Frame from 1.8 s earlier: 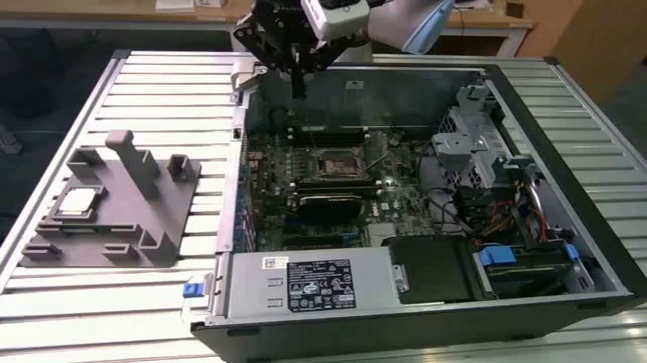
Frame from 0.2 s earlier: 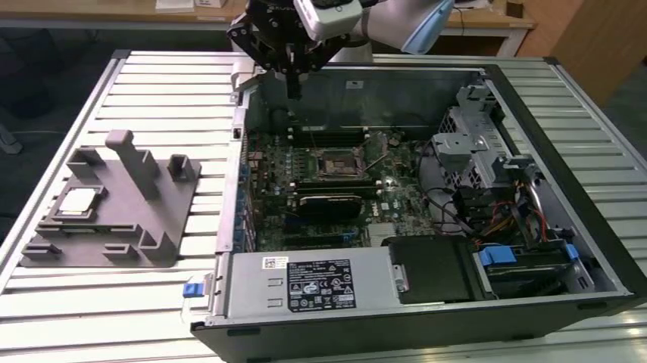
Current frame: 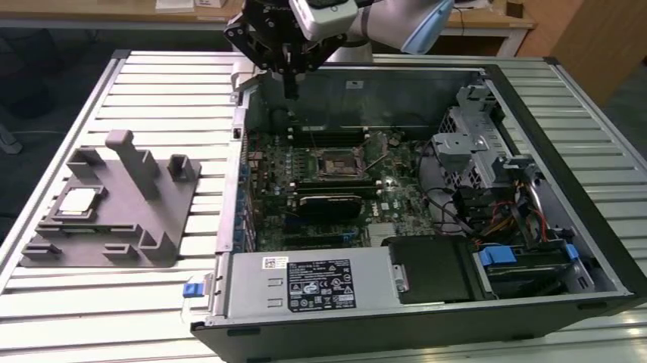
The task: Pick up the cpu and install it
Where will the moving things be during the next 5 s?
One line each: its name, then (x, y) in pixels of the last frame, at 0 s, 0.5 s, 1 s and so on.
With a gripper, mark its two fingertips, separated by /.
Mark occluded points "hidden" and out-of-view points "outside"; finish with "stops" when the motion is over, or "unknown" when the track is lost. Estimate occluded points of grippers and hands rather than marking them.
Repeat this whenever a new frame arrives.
gripper: (291, 95)/(291, 95) (285, 95)/(285, 95) (278, 95)/(278, 95) (271, 95)/(271, 95) (266, 95)/(266, 95) (262, 95)/(262, 95) (257, 95)/(257, 95) (252, 95)/(252, 95) (248, 95)/(248, 95) (244, 95)/(243, 95) (238, 95)/(238, 95)

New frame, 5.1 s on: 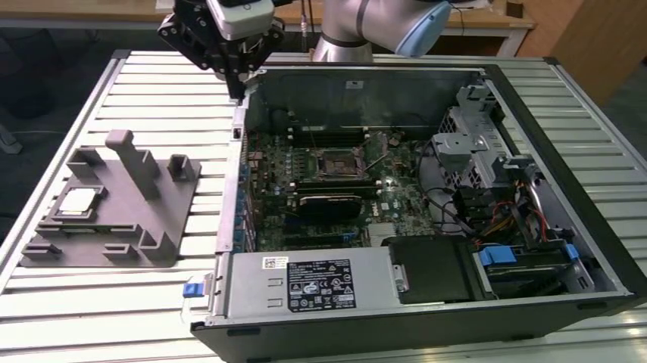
gripper: (237, 95)/(237, 95) (232, 95)/(232, 95) (227, 95)/(226, 95) (220, 95)/(219, 95) (213, 95)/(213, 95) (206, 95)/(206, 95) (199, 96)/(199, 96) (193, 97)/(193, 97) (188, 100)/(187, 100) (179, 103)/(179, 103) (171, 106)/(170, 106)

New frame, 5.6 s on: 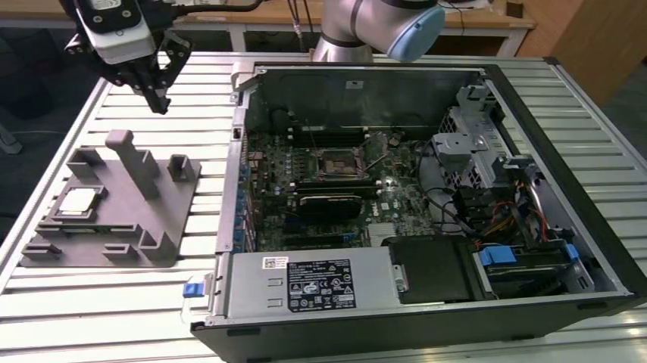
gripper: (160, 109)/(160, 109) (151, 111)/(150, 111) (143, 114)/(142, 114) (135, 116)/(134, 116) (126, 118)/(126, 118) (119, 121)/(118, 121) (111, 124)/(110, 124) (103, 127)/(102, 127) (94, 130)/(94, 130) (87, 134)/(87, 134) (81, 138)/(80, 138)

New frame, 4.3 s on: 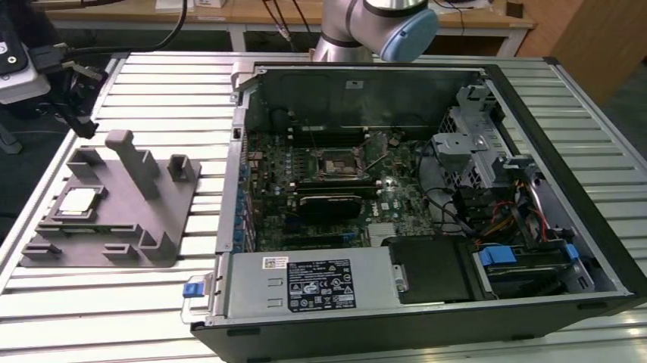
gripper: (90, 132)/(89, 132) (83, 136)/(83, 136) (77, 140)/(77, 140) (73, 143)/(72, 143) (69, 145)/(69, 145) (69, 146)/(68, 146) (69, 146)/(68, 146) (68, 147)/(68, 147) (69, 150)/(68, 150) (69, 154)/(69, 154) (69, 158)/(69, 158)

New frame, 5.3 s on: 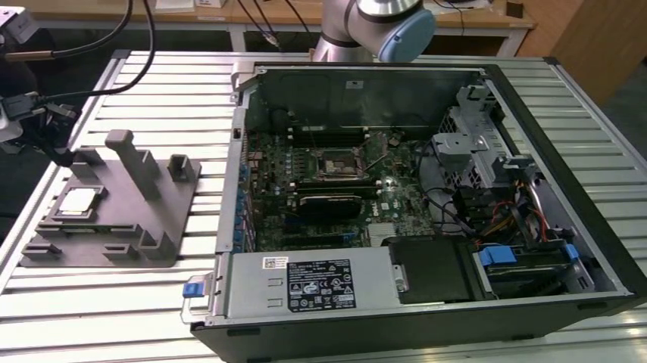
gripper: (68, 161)/(68, 161) (66, 164)/(66, 164) (65, 168)/(64, 168) (65, 171)/(64, 171) (65, 175)/(64, 175) (65, 178)/(65, 178) (66, 181)/(66, 181) (67, 185)/(67, 185) (69, 189)/(69, 189) (72, 192)/(71, 192) (74, 196)/(73, 196)

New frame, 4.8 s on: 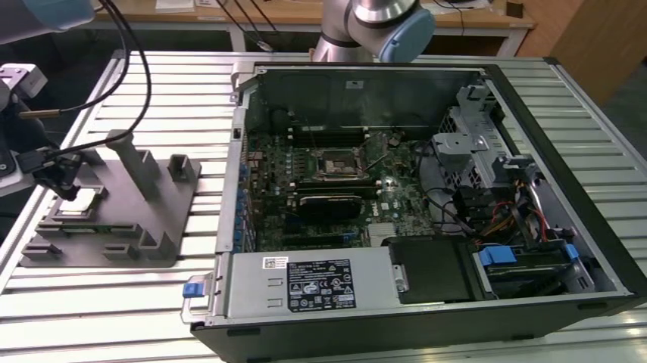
gripper: (73, 194)/(73, 194) (73, 197)/(73, 197) (75, 199)/(74, 199) (76, 199)/(76, 199) (77, 199)/(76, 199) (77, 199)/(76, 199) (77, 199)/(76, 199) (81, 199)/(72, 199) (88, 198)/(64, 198) stops

